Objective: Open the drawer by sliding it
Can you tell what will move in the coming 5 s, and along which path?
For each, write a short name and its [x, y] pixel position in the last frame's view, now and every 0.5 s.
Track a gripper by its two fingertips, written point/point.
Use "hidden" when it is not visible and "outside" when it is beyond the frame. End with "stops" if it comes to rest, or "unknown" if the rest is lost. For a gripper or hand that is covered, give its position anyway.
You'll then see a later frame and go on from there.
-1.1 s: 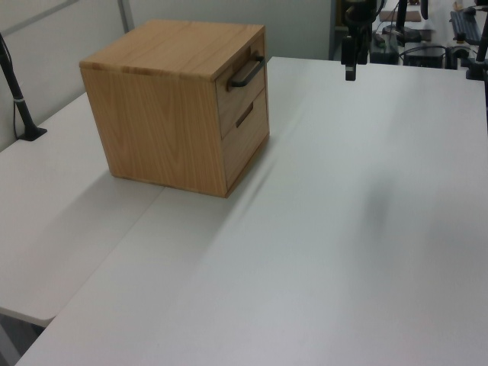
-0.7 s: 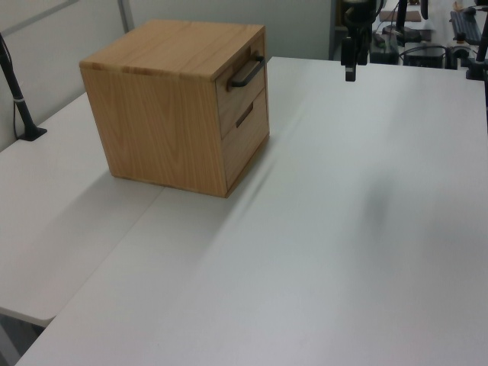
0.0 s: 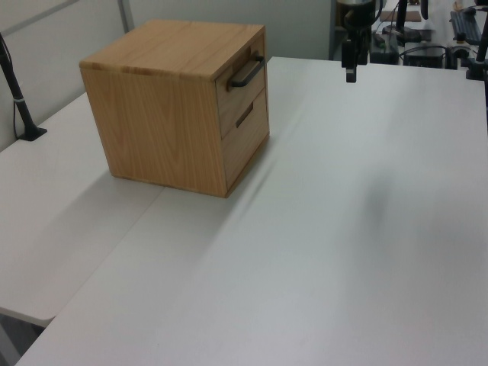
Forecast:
wooden drawer with black handle: [197, 82] [197, 82] [197, 82] [197, 82] [197, 82] [197, 82] [198, 82] [201, 83] [223, 85] [249, 88] [272, 91]
gripper: [362, 66]/[352, 82] [362, 71]/[344, 86] [352, 75]/[321, 81] [322, 53]/[290, 39] [295, 70]/[268, 55] [268, 82]/[249, 69] [261, 80]/[250, 73] [258, 76]/[253, 73] [286, 79]/[281, 75] [314, 80]/[309, 77] [336, 82]/[331, 79]

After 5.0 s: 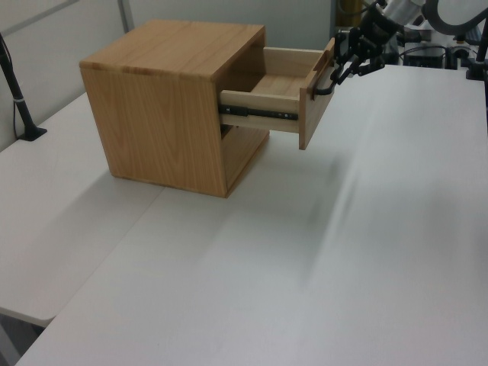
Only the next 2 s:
gripper: [337, 82]/[332, 79] [346, 83]/[333, 75] [365, 80]/[333, 65] [384, 45]/[367, 51] [361, 62]/[353, 79]

